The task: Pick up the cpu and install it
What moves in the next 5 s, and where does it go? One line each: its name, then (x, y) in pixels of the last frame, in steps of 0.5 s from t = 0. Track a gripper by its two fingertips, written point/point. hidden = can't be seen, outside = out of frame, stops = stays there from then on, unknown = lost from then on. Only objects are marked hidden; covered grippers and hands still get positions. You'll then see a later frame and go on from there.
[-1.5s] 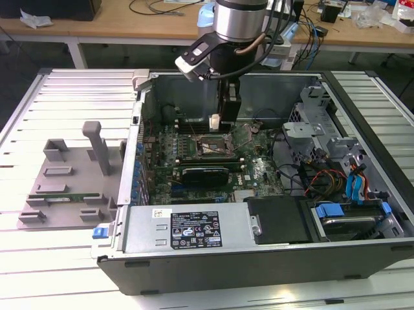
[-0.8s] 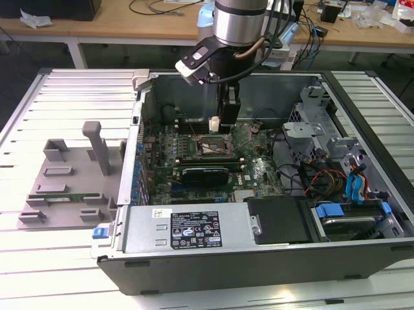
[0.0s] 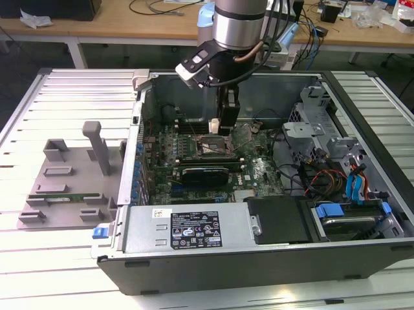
square silver CPU chip: (219, 126) (218, 127) (218, 128) (218, 129) (217, 129) (217, 130) (217, 130) (217, 130) (216, 132) (216, 133) (216, 135)
gripper: (223, 134)/(221, 120) (223, 135)/(221, 122) (222, 136)/(221, 123) (222, 136)/(220, 123) (221, 136)/(220, 123) (221, 137)/(219, 124) (221, 137)/(219, 124) (220, 137)/(219, 124) (220, 138)/(218, 125) stops

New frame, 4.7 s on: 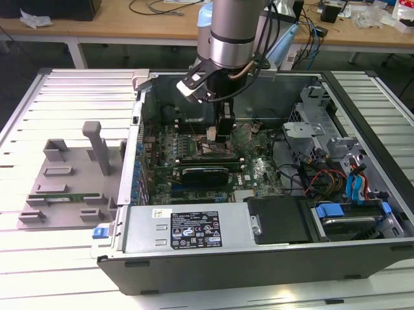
square silver CPU chip: (216, 134) (215, 136) (215, 138) (214, 139) (213, 141) stops
gripper: (220, 141)/(218, 128) (219, 142)/(218, 130) (217, 147)/(215, 134) (215, 148)/(214, 135) (215, 149)/(214, 137) (215, 151)/(213, 138) (215, 152)/(213, 139) stops

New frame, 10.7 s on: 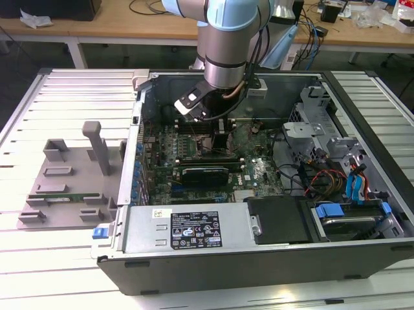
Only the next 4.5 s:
gripper: (215, 153)/(214, 140) (215, 153)/(214, 139) (216, 153)/(214, 138) (215, 152)/(213, 137) (215, 152)/(213, 137) (216, 149)/(214, 134) (215, 141)/(215, 135) (215, 136)/(215, 136) (216, 139)/(216, 139) (217, 134)/(216, 134)

